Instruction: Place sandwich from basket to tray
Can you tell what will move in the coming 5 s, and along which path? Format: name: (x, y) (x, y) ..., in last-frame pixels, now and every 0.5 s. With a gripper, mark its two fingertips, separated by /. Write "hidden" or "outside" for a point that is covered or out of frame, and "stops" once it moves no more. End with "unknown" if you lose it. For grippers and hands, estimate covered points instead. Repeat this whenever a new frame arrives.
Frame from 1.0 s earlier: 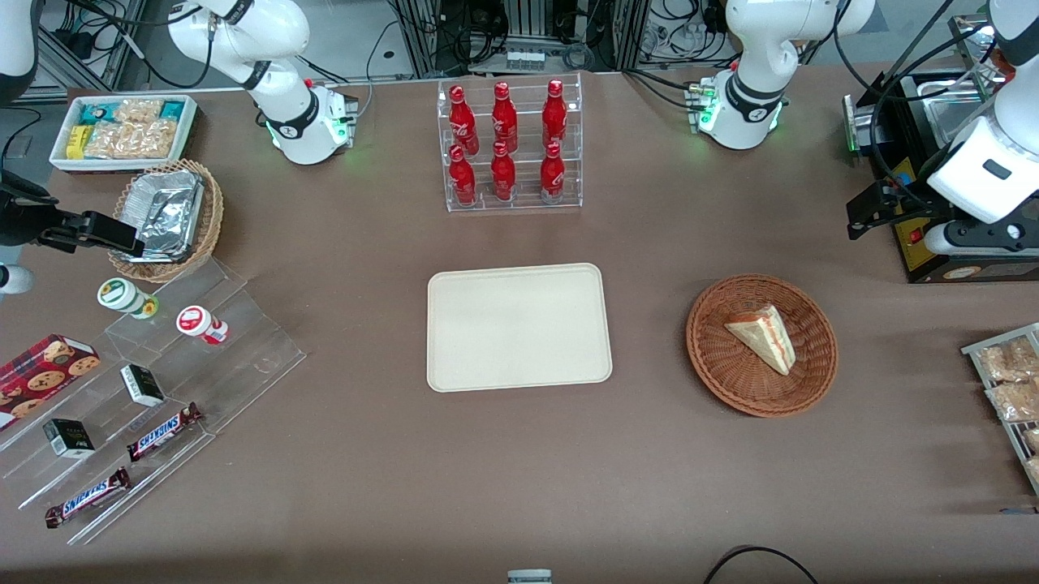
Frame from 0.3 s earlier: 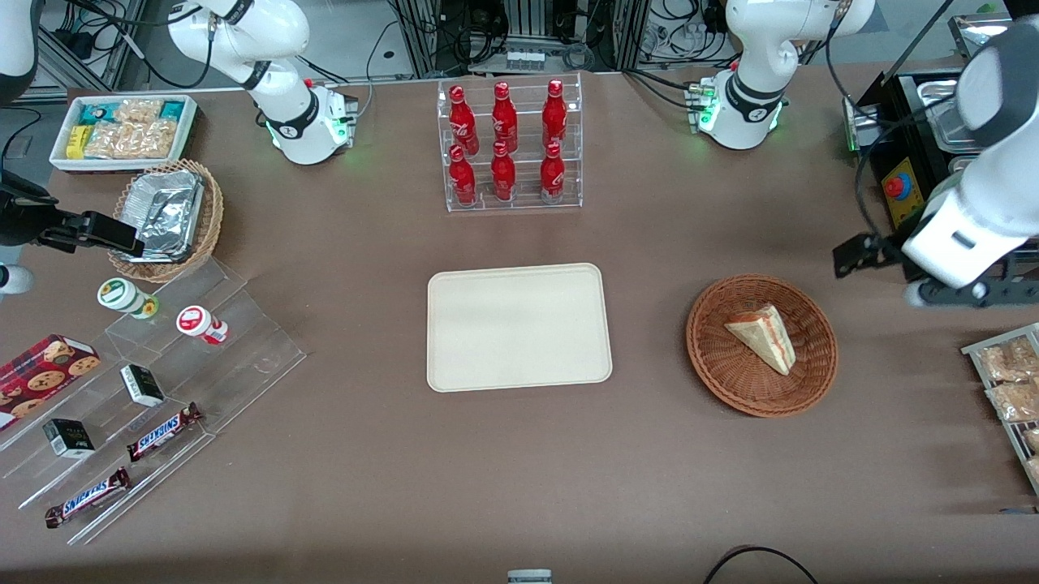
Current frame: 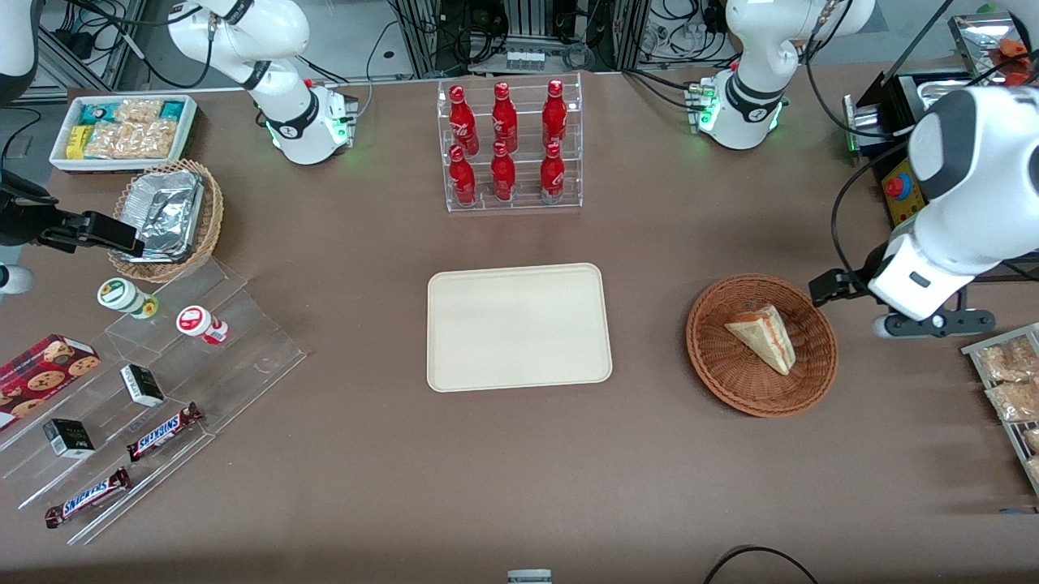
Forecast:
triangular sandwich: (765, 337) (765, 337) (765, 337) (765, 337) (765, 337) (768, 336) (768, 332) (710, 331) (627, 328) (557, 325) (522, 318)
gripper: (816, 302)/(873, 298) (787, 328)/(828, 308) (772, 327)/(804, 301) (762, 335)/(791, 308) (753, 338)/(781, 312) (752, 334)/(767, 321) (771, 320)/(778, 316) (719, 313)/(729, 310) (616, 302)/(626, 301) (545, 301)/(554, 301) (516, 295)/(525, 295)

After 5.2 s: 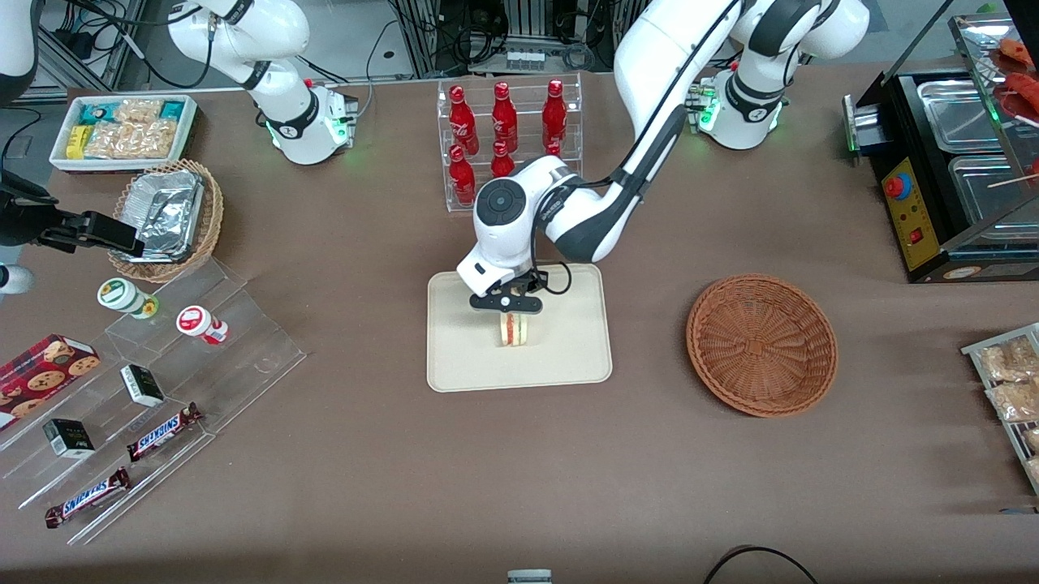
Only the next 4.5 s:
gripper: (512, 294)/(520, 294) (513, 295)/(521, 295) (511, 296)/(524, 295) (492, 299)/(536, 295) (551, 300)/(602, 287) (652, 287)/(709, 275) (755, 270)/(817, 266) (831, 242)/(896, 244) (847, 220)/(914, 221) (853, 221)/(921, 221)

